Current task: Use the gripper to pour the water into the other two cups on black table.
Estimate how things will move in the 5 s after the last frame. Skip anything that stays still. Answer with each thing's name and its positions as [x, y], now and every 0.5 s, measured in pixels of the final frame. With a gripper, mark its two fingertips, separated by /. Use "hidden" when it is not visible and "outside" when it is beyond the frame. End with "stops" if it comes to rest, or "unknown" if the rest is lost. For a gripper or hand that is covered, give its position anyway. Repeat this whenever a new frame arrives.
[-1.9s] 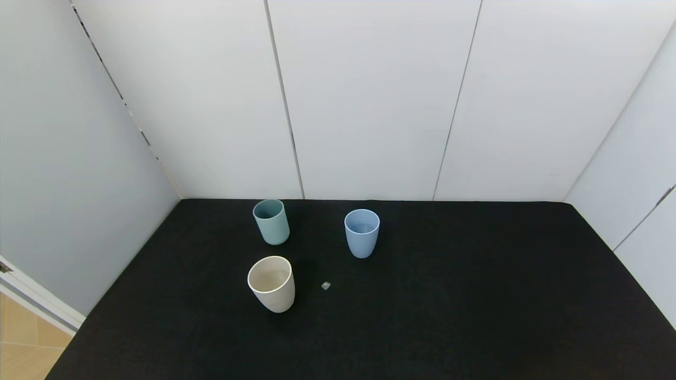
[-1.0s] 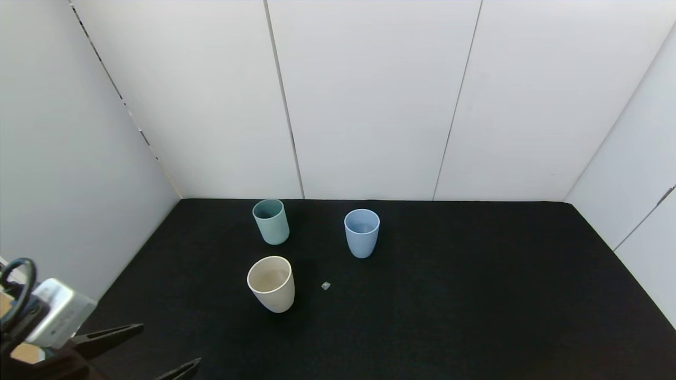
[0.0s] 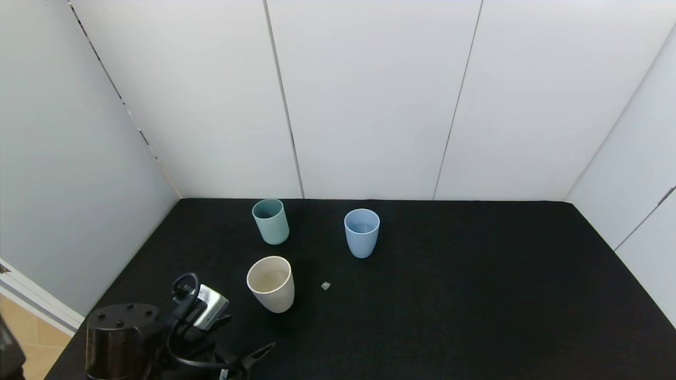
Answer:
cream cup: [271, 284] [271, 284] [271, 284] [271, 284] [271, 284] [273, 283] [265, 271] [245, 249] [218, 221] [198, 197] [204, 191]
robot's left gripper: [228, 319]/[270, 345] [241, 322]/[281, 345] [251, 298]/[290, 319] [256, 277]/[294, 295] [259, 272]/[298, 289] [267, 283]/[295, 296] [261, 265]/[289, 277] [238, 244]/[269, 254] [208, 212]/[240, 220] [187, 187]/[219, 198] [198, 181]/[225, 195]

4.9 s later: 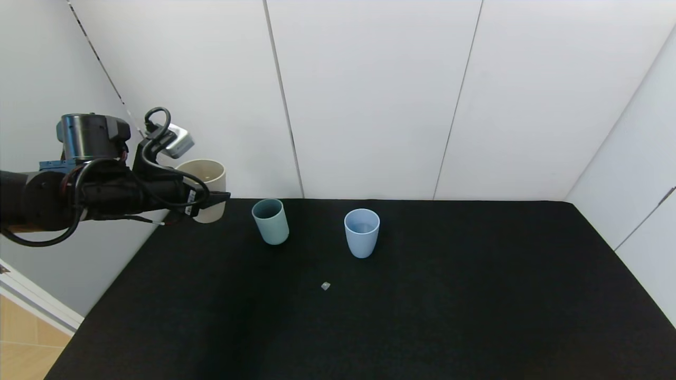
cream cup: [203, 190] [209, 195] [215, 198] [222, 200] [229, 203] [229, 205] [228, 203] [224, 200] [225, 198] [228, 197] [238, 194]
robot's left gripper: [196, 181]/[223, 195] [207, 187]/[231, 203] [208, 187]/[229, 205] [217, 188]/[236, 208] [222, 195]/[239, 217] [222, 192]/[238, 216] [225, 192]/[237, 218] [221, 187]/[231, 215] [221, 186]/[231, 213] [222, 185]/[233, 212] [228, 187]/[243, 211]

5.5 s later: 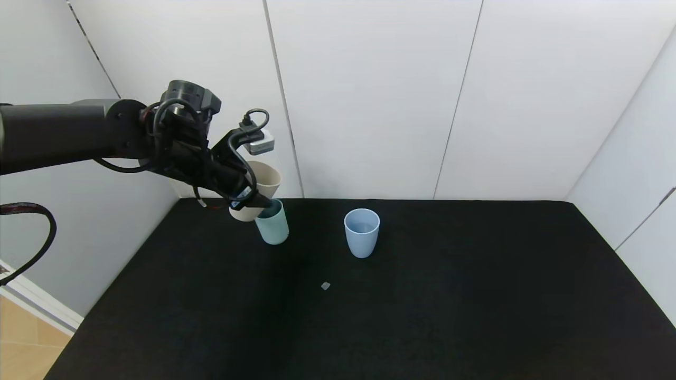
cream cup: [255, 190] [299, 188] [323, 204] [323, 203] [328, 200] [329, 198] [332, 198] [335, 198] [335, 197] [333, 198] [327, 202]
robot's left gripper: [249, 179]/[267, 202] [295, 176]/[314, 199] [317, 191]/[333, 216] [318, 191]/[330, 218] [324, 184]/[337, 211] [325, 183]/[336, 211] [326, 179]/[335, 208] [330, 178]/[336, 208] [330, 175]/[335, 205] [326, 176]/[333, 206] [318, 188]/[334, 214]

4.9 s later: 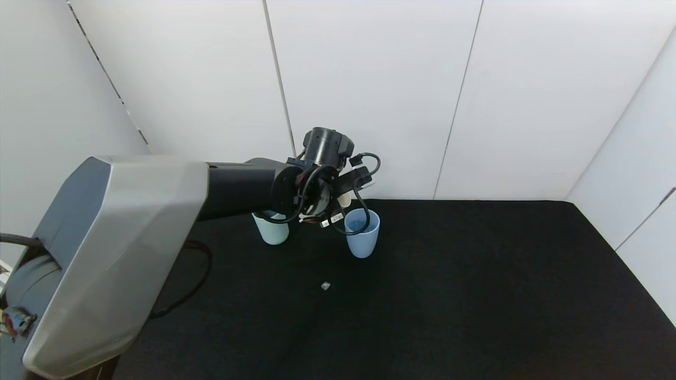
cream cup: [328, 199] [310, 208] [283, 217] [256, 241] [254, 258] [263, 267] [269, 275] [272, 278] [274, 281] stops
robot's left gripper: [318, 183]/[331, 210] [309, 197]/[333, 217] [273, 207]/[303, 219] [238, 230]/[272, 235] [244, 259]/[277, 262] [252, 262]/[284, 265] [260, 269]/[291, 274] [265, 274]/[295, 279] [263, 275]/[298, 282] [261, 274]/[300, 281] [252, 263]/[295, 271]

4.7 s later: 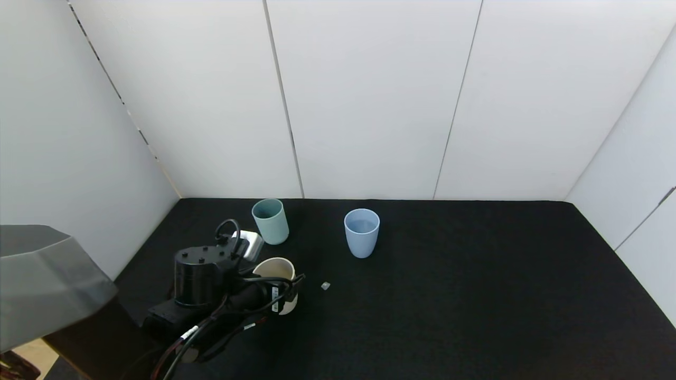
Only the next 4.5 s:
robot's left gripper: [258, 270]/[299, 278] [244, 259]/[289, 267] [209, 261]/[262, 271] [134, 285]/[198, 296] [35, 329]/[111, 337] outside outside outside outside outside

